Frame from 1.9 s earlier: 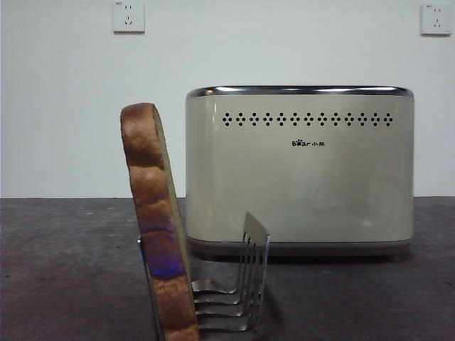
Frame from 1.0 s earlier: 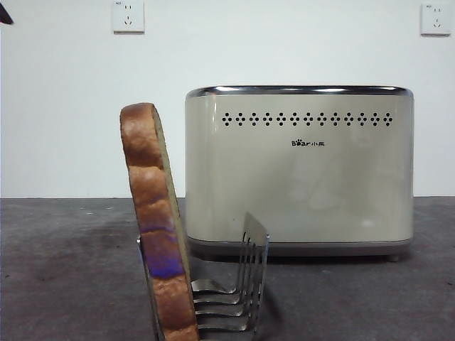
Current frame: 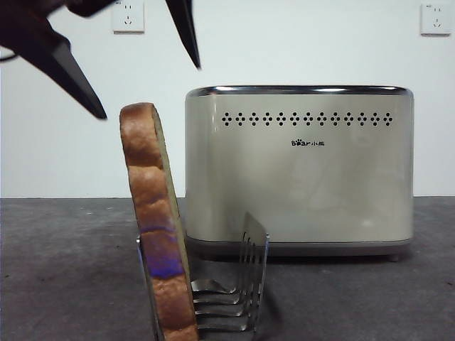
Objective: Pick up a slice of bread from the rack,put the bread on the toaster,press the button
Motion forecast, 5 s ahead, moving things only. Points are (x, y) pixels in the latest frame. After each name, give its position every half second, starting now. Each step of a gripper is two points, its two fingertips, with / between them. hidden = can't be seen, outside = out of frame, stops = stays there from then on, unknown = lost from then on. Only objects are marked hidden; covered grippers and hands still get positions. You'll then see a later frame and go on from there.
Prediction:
slice of bread: (161, 224) (160, 224) (161, 212) (186, 156) (205, 14) (210, 4) (224, 0) (248, 1) (279, 14) (281, 55) (288, 89)
left gripper: (105, 118)/(198, 68) (114, 154)/(191, 124) (145, 137)/(165, 135) (165, 86)/(185, 83) outside outside outside outside outside (262, 17)/(266, 16) (280, 62)/(283, 62)

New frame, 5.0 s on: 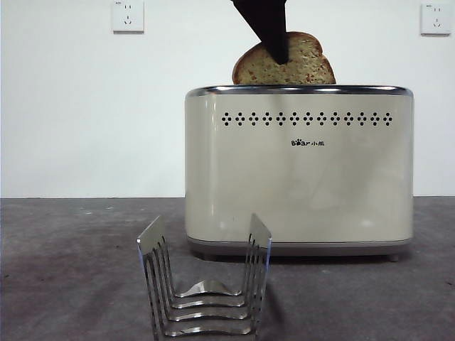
slice of bread: (288, 90) (289, 87) (289, 87) (289, 87) (289, 87) (289, 88) (290, 96) (291, 98) (291, 98) (290, 106) (290, 120)
left gripper: (281, 64)/(284, 64) (270, 67)/(295, 63) outside outside outside outside outside outside outside outside outside
right gripper: outside outside outside (437, 18)/(436, 16) (417, 86)/(415, 83) (402, 142)/(399, 139) (399, 150)/(397, 147) (398, 147)/(395, 144) (401, 132)/(399, 129) (401, 146)/(399, 144) (400, 169)/(398, 166)

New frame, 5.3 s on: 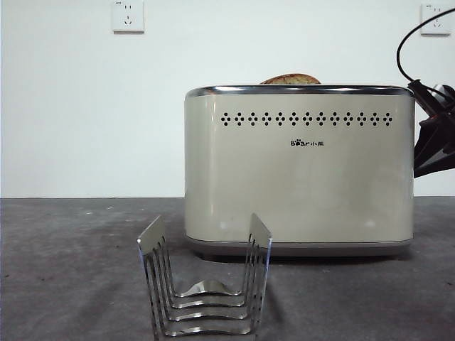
slice of bread: (291, 131) (291, 134) (291, 134) (299, 122) (306, 114) stops
right gripper: (400, 182)/(397, 178) (400, 185)/(397, 182) (399, 184)/(397, 181) (414, 99)/(412, 97) outside outside outside outside outside outside outside

